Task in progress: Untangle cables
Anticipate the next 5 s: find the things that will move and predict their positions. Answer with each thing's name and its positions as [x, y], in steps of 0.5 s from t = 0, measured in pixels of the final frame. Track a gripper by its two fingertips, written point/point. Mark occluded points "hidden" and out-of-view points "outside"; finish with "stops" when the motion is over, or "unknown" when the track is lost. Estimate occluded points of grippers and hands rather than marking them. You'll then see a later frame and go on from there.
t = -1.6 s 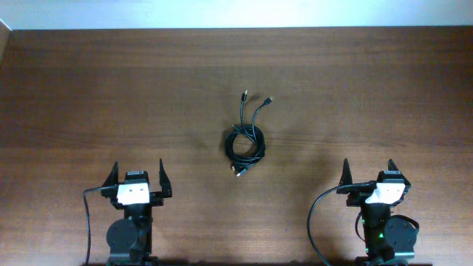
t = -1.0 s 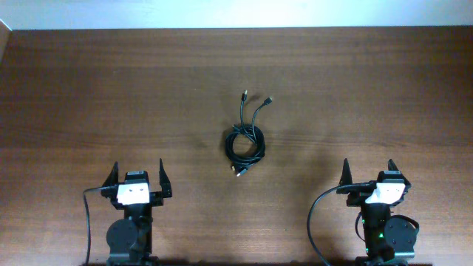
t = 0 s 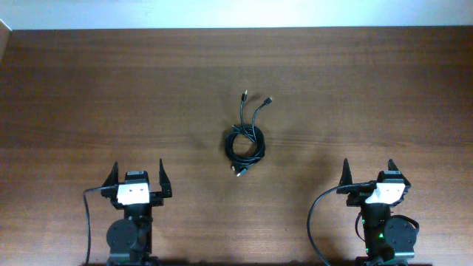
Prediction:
black cable: [246, 140] [246, 140] [246, 140] [246, 140] [246, 140] [246, 140] [246, 140] [246, 140] [246, 140] [246, 140] [249, 121]
black cable: [245, 143] [245, 143] [245, 143] [245, 143] [245, 143] [245, 143] [245, 143] [245, 143] [245, 143] [245, 143] [251, 124]
robot's left gripper: [118, 162]/[160, 159] [118, 162]/[160, 159] [116, 162]/[158, 158] [117, 143]/[165, 151] [151, 126]/[193, 146] [160, 131]/[198, 150] [165, 123]/[201, 142] [170, 126]/[205, 146] [175, 128]/[208, 150] stops
robot's right gripper: [347, 160]/[387, 161] [347, 160]/[387, 161] [347, 160]/[388, 161] [336, 156]/[382, 140] [337, 174]/[378, 149] [321, 137]/[355, 124] [255, 133]/[280, 129] [254, 139]/[281, 134] [253, 136]/[272, 132] [253, 136]/[272, 133] [254, 122]/[254, 122]

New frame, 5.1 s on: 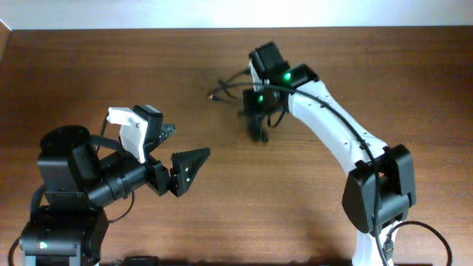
black cable: [250, 117] [237, 79] [228, 55] [225, 50] [224, 58] [223, 74] [219, 94] [220, 126] [252, 113] [249, 118] [240, 114]
black cable: [252, 120] [238, 83] [228, 58] [225, 54] [224, 62] [223, 78] [218, 97] [220, 130] [251, 117] [248, 123] [238, 119]
robot's left gripper: [175, 128]/[209, 151] [178, 149]/[210, 172] [220, 148]/[246, 179] [196, 105]/[230, 120] [209, 74]/[226, 82] [224, 80]/[225, 81] [217, 102]/[217, 103] [216, 139]/[217, 140] [249, 129]/[250, 130] [248, 133]/[249, 134] [240, 123]/[240, 124]
robot's right gripper: [252, 105]/[252, 105] [243, 59]/[243, 59] [242, 61]/[242, 61] [244, 39]/[244, 39] [233, 45]/[233, 45] [223, 46]/[223, 46] [256, 40]/[273, 57] [256, 81]/[268, 39] [259, 85]/[257, 72] [252, 16]/[252, 16] [261, 79]/[263, 58]

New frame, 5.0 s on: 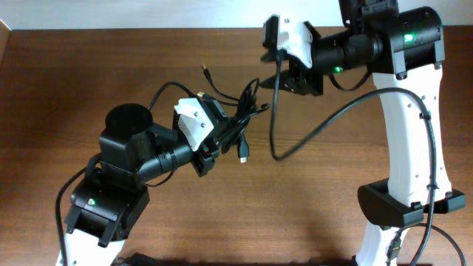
black cable: [239, 114] [240, 118] [245, 108] [252, 95] [229, 92] [192, 92] [177, 87] [192, 78] [222, 79] [251, 64] [298, 79]
black cable: [237, 119] [238, 123] [240, 118] [245, 111] [226, 107] [190, 100] [175, 90] [191, 82] [220, 83] [248, 70] [297, 85]
robot's left gripper: [239, 122]/[240, 123] [239, 117]/[239, 117] [238, 130]/[239, 131] [235, 127]/[236, 128] [231, 129]/[233, 131] [164, 86]/[165, 86] [176, 66]/[177, 65] [178, 70]/[178, 69] [203, 84]/[213, 63] [186, 85]/[224, 91] [201, 86]/[237, 98]
robot's right gripper: [261, 84]/[262, 64] [249, 98]/[246, 78] [244, 79]/[244, 78] [293, 15]/[293, 15] [350, 10]/outside [252, 89]/[251, 71] [225, 104]/[221, 86] [229, 95]/[222, 56] [240, 67]/[240, 67] [240, 58]/[240, 58] [271, 43]/[271, 43]

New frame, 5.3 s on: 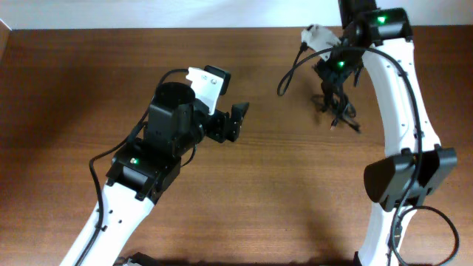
black cable: [336, 102] [264, 125] [228, 157] [228, 152] [231, 118] [272, 71] [275, 71] [329, 82] [373, 101] [415, 111] [345, 99]
black cable: [336, 108] [259, 127] [215, 162] [213, 157] [219, 122] [259, 82] [254, 90] [247, 93] [179, 100] [87, 111] [141, 138]
robot's left gripper: [214, 89]/[247, 104] [217, 89]/[251, 105] [203, 99]/[242, 113] [140, 126]/[172, 104] [142, 129]/[174, 108] [190, 103]/[226, 114] [227, 109]/[227, 109] [222, 115]/[222, 115] [123, 94]/[123, 94] [88, 94]/[88, 94] [173, 86]/[182, 81]
robot's right gripper: [319, 75]/[319, 75] [241, 62]/[241, 62] [259, 89]/[261, 81] [232, 159]/[247, 155] [217, 70]/[217, 70] [274, 39]/[274, 39] [277, 36]/[277, 36] [469, 29]/[469, 29] outside outside [322, 23]/[322, 23]

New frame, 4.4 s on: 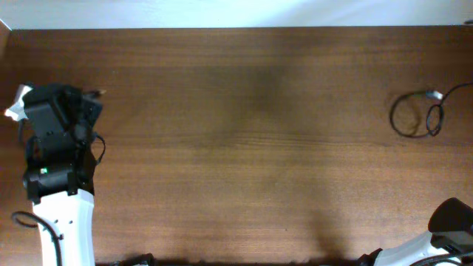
black cable: [425, 112] [354, 100] [284, 89] [264, 65] [263, 77] [251, 75] [241, 74] [242, 86] [210, 108] [227, 105] [253, 116]
black cable: [80, 107] [134, 134] [188, 161] [188, 161] [188, 161] [187, 156] [186, 152] stops
robot's left gripper: [77, 101]/[77, 101] [167, 81]/[168, 80] [200, 105]/[229, 112] [225, 102]/[254, 115] [228, 99]/[257, 112] [237, 103]/[257, 99] [241, 98]/[241, 98] [250, 97]/[250, 97] [207, 86]/[207, 86] [217, 77]/[217, 77] [243, 90]/[243, 90]
robot's right gripper: outside [337, 19]/[337, 19] [289, 22]/[289, 22] outside outside outside outside [289, 38]/[316, 20] [300, 69]/[327, 46] [251, 85]/[254, 48] [248, 72]/[254, 34]

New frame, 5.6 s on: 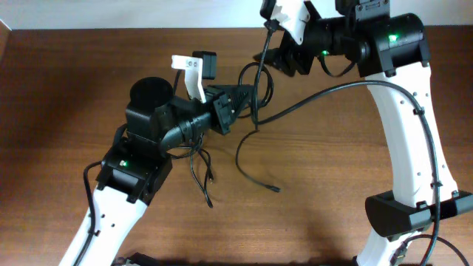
black cable: [254, 115] [247, 109] [266, 126] [285, 142] [305, 159] [299, 141] [294, 123] [304, 111] [375, 120] [433, 132] [436, 155]
robot's left gripper: [253, 88]/[253, 88] [245, 81]/[245, 81] [261, 78]/[261, 78] [281, 100]/[281, 100] [281, 120]/[281, 120] [219, 67]/[219, 67] [242, 55]/[242, 55] [252, 66]/[264, 55] [243, 84]/[265, 75] [237, 87]/[259, 76] [231, 83]/[258, 74]
robot's right gripper: [255, 57]/[264, 28] [246, 66]/[254, 36] [240, 52]/[251, 15] [269, 20]/outside [343, 2]/outside [324, 84]/[329, 54] [281, 95]/[277, 65] [282, 68]/[282, 67] [461, 49]/[461, 49] outside [442, 95]/[472, 90]

